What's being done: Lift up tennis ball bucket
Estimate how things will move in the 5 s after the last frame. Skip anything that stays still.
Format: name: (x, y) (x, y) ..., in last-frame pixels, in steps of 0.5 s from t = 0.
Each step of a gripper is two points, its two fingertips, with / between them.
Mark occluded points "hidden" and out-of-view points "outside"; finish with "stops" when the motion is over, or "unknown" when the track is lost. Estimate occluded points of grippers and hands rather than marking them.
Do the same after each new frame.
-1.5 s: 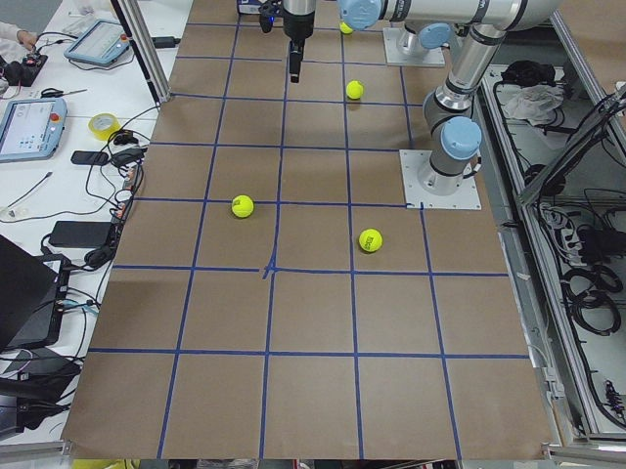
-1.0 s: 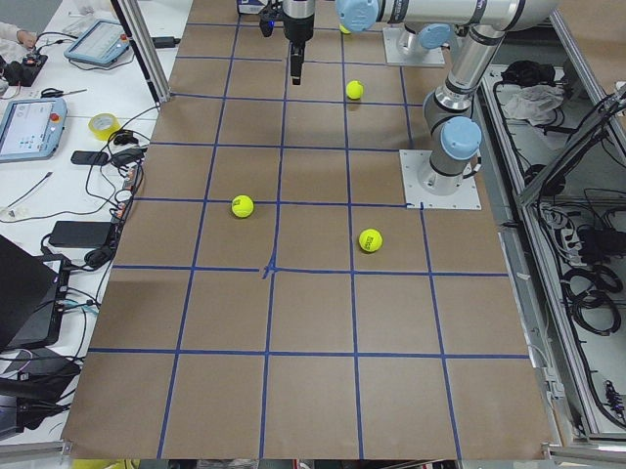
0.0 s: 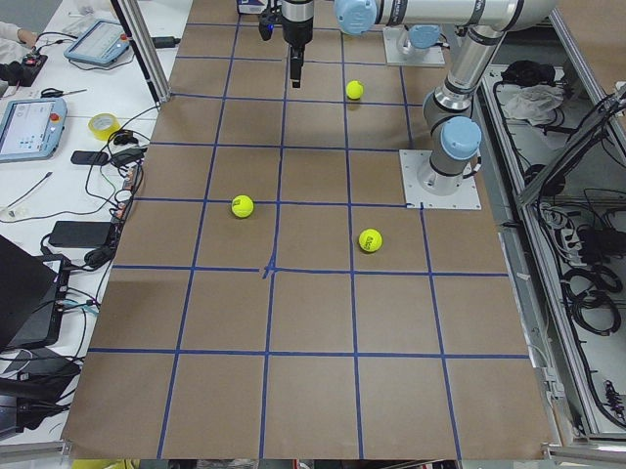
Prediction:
white and navy tennis ball can: (250, 5) (250, 5) (250, 5) (250, 5) (250, 5) (250, 5) (249, 5) (247, 7) (240, 33) (239, 60) (244, 89)
robot's left gripper: (297, 89)/(299, 69) (297, 89)/(300, 69) (297, 84)/(299, 63) (299, 86)/(301, 65) (299, 90)/(301, 69) (299, 91)/(301, 70) (299, 91)/(301, 70) (301, 91)/(303, 70) (303, 96)/(305, 76) (300, 96)/(302, 77) (298, 106)/(297, 86)
robot's right gripper: outside outside outside (263, 5)/outside (264, 12)/(264, 2) (265, 16)/(266, 6) (265, 16)/(266, 8) (261, 17)/(259, 8) (254, 37)/(248, 28) (256, 69)/(245, 60) (261, 93)/(246, 84)

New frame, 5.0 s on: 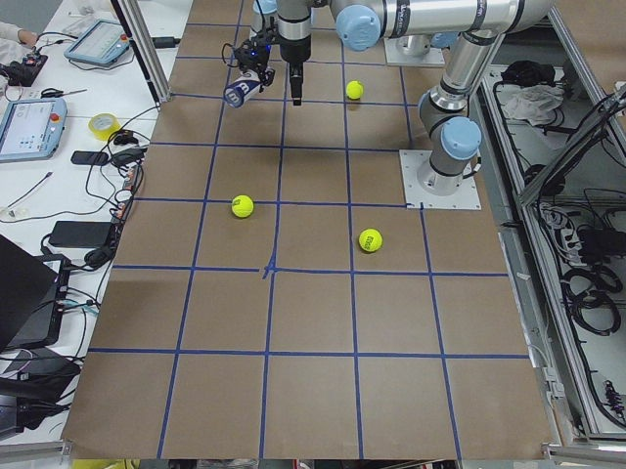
white and navy tennis ball can: (244, 88) (246, 99) (249, 109) (251, 114) stops
robot's left gripper: (298, 106)/(297, 85) (298, 108)/(297, 88) (298, 108)/(297, 87) (295, 108)/(294, 88) (293, 109)/(292, 88) (293, 108)/(292, 88) (293, 110)/(291, 89) (285, 117)/(284, 96) (271, 118)/(270, 94) (265, 120)/(264, 95) (259, 117)/(257, 91)
robot's right gripper: (261, 92)/(246, 83) (264, 104)/(248, 95) (267, 114)/(250, 105) (259, 114)/(242, 105) (261, 115)/(244, 110) (265, 114)/(246, 109) (264, 100)/(241, 93) (260, 61)/(238, 48) (261, 21)/(243, 3) outside outside

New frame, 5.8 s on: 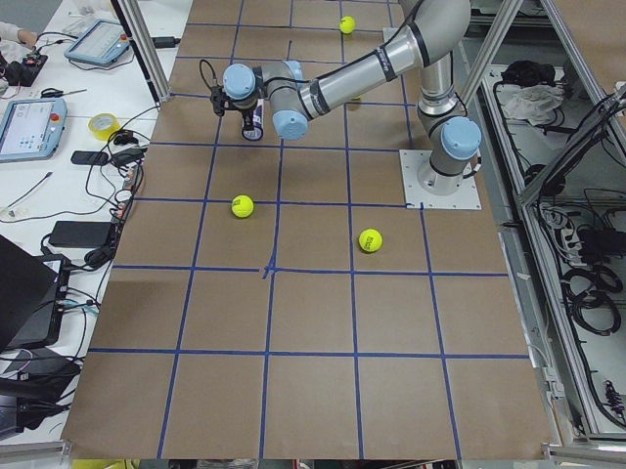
white and navy tennis ball can: (254, 113) (254, 113) (254, 113) (254, 113) (254, 111) (253, 109) (248, 107) (243, 104) (239, 102) stops
robot's left gripper: (251, 124)/(247, 98) (249, 131)/(245, 106) (248, 131)/(244, 106) (249, 133)/(245, 108) (252, 130)/(247, 106) (253, 124)/(249, 109) (243, 112)/(242, 108) (230, 97)/(230, 97) (232, 88)/(232, 88) stops

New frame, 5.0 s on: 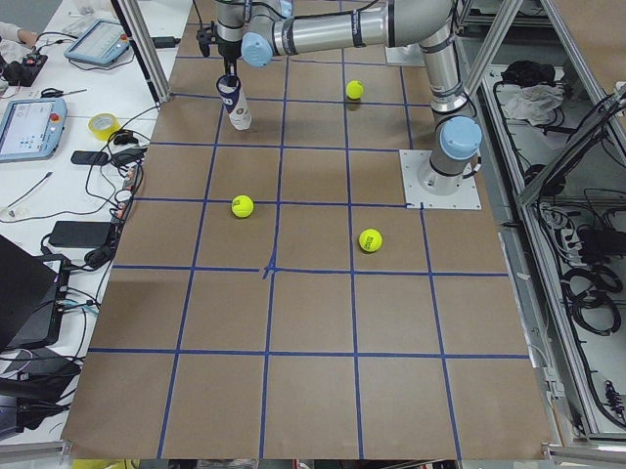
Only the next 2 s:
white and navy tennis ball can: (235, 103) (241, 103) (245, 104) stops
robot's left gripper: (229, 87)/(229, 87) (235, 87)/(235, 87) (240, 86)/(240, 86) (245, 86)/(241, 72) (253, 61)/(251, 43)

